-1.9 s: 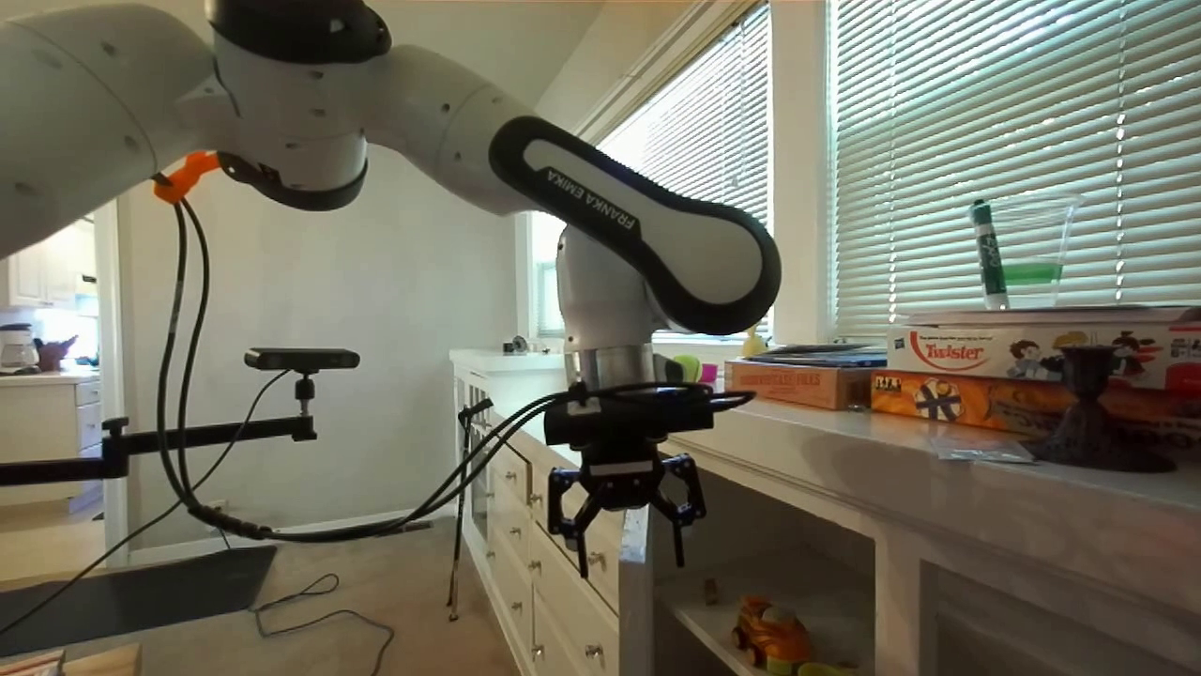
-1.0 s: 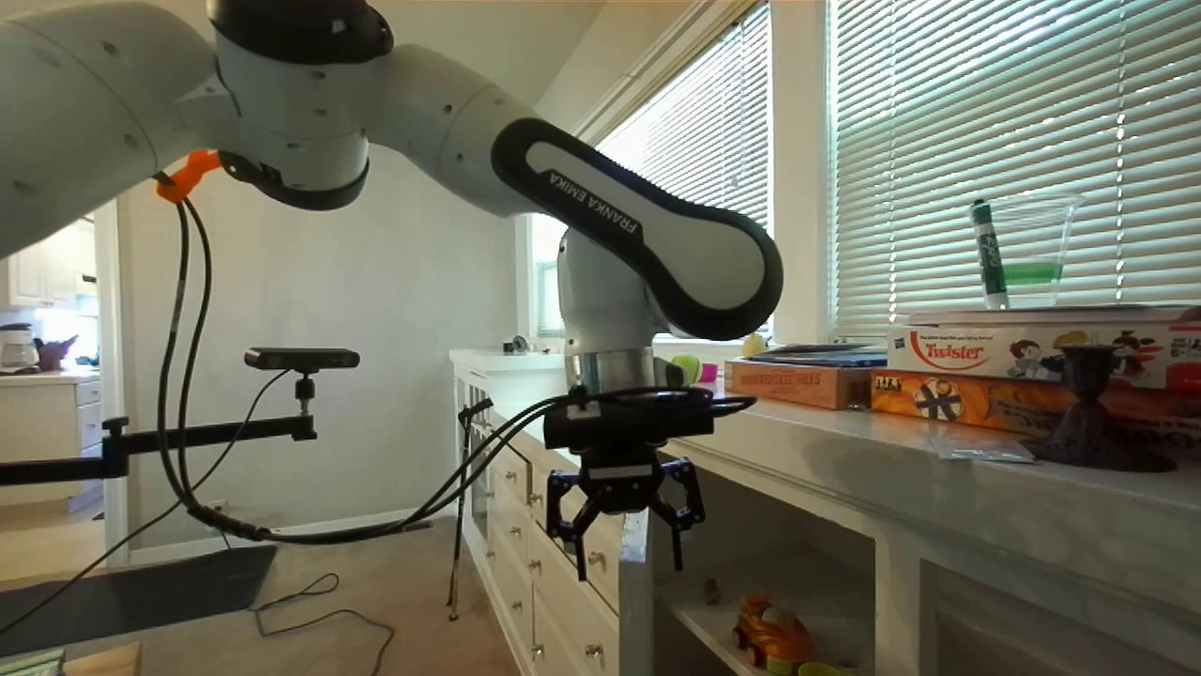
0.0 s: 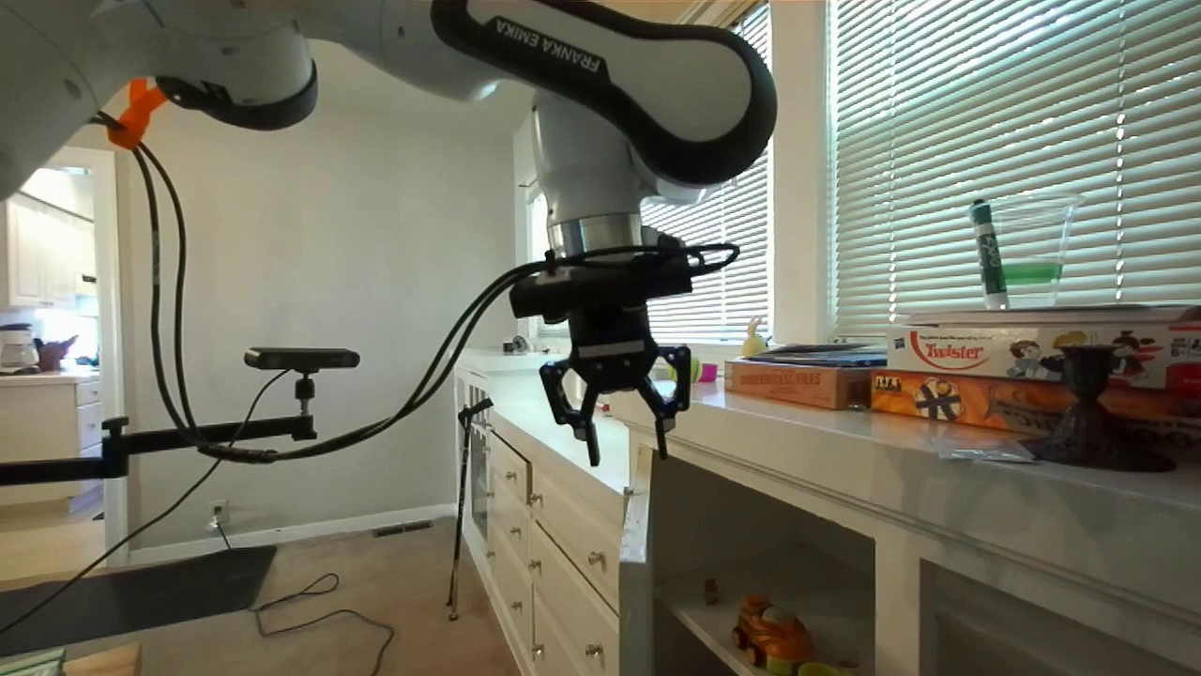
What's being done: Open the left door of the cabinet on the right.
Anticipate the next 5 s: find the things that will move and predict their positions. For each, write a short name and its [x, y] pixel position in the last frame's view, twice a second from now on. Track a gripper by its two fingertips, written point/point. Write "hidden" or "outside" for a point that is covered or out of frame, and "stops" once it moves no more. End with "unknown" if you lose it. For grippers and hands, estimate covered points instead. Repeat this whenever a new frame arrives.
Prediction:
white glass-paned cabinet door: [636, 597] [636, 597] [636, 597] [636, 597] [636, 597] [636, 597] [636, 597] [633, 597] [626, 597] [613, 597] [602, 597]
gripper: [663, 455]/[598, 462] [657, 472]/[588, 465] [673, 487]/[598, 456] [685, 484]/[620, 441] [703, 507]/[644, 460] [715, 523]/[674, 480] [707, 529]/[694, 514] [688, 546]/[687, 545] [652, 570]/[652, 569] [609, 547]/[608, 547] [575, 527]/[574, 527]

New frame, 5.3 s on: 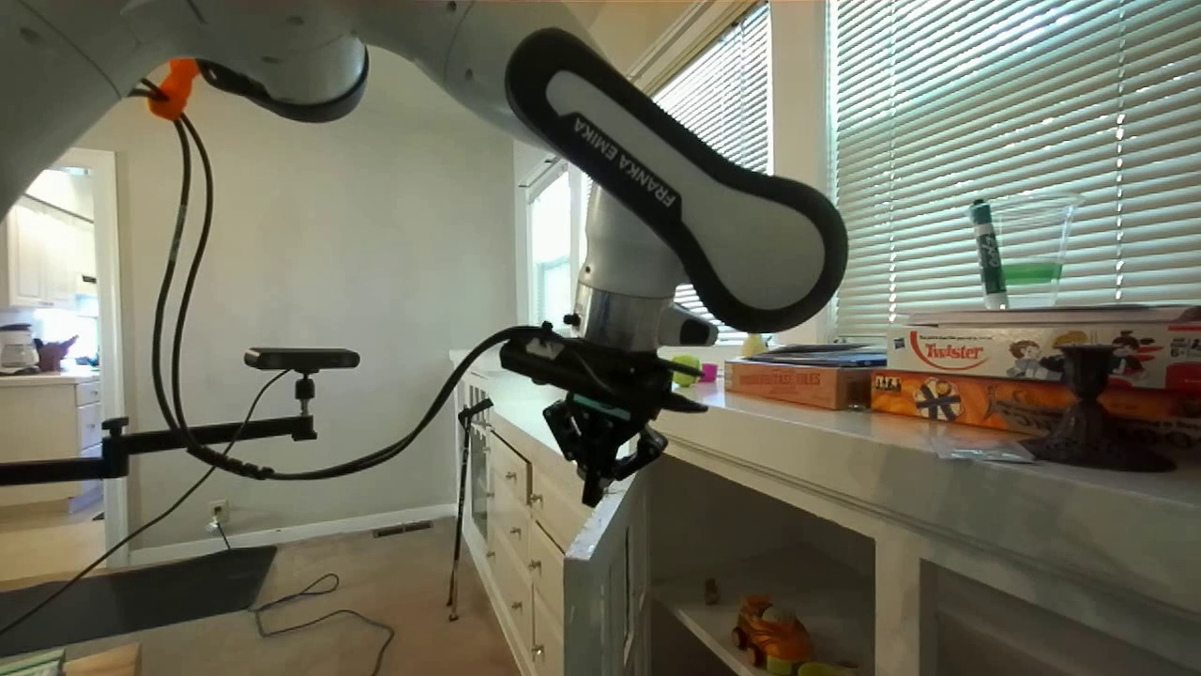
white glass-paned cabinet door: [602, 597] [602, 597] [584, 596] [564, 596] [543, 595] [525, 593] [520, 591] [516, 591] [510, 588] [504, 585] [500, 583]
gripper: [592, 503]/[591, 502] [635, 504]/[634, 503] [631, 546]/[630, 546] [588, 558]/[587, 558] [533, 559]/[533, 559] [521, 541]/[521, 541] [506, 531]/[505, 530] [504, 516]/[503, 516] [498, 516]/[498, 516] [503, 501]/[503, 501] [505, 498]/[505, 498]

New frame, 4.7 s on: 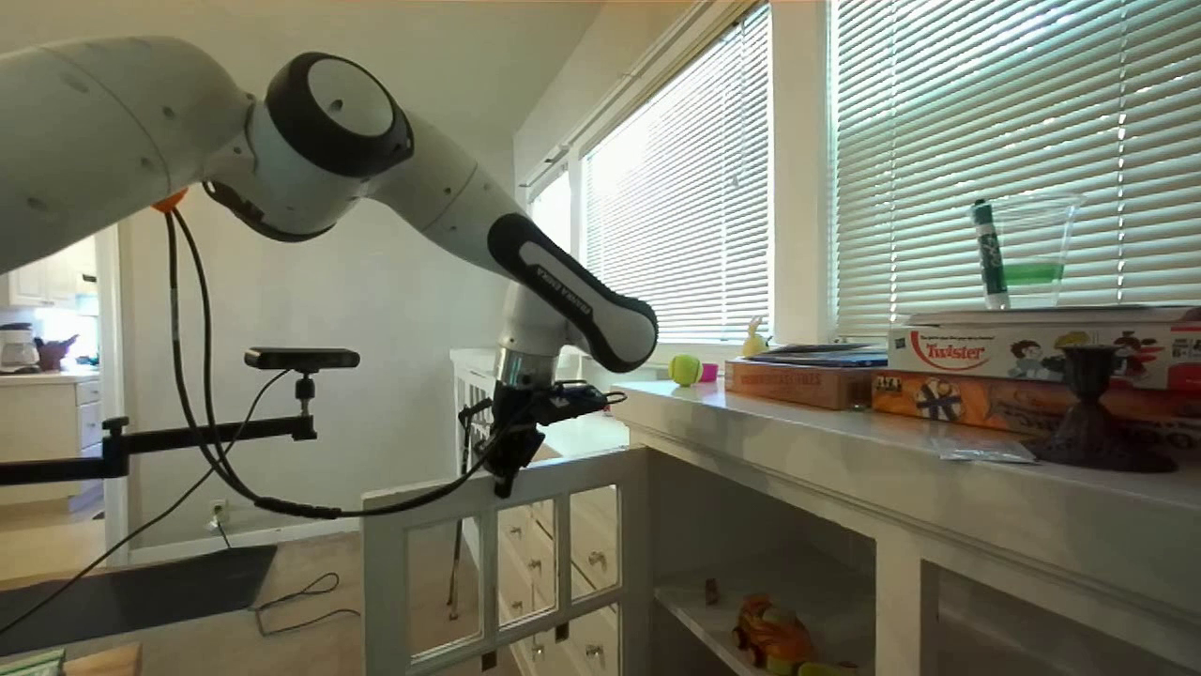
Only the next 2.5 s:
gripper: [502, 496]/[501, 496] [505, 499]/[505, 500] [504, 492]/[504, 492] [557, 493]/[556, 493] [597, 531]/[596, 531] [609, 569]/[608, 569]

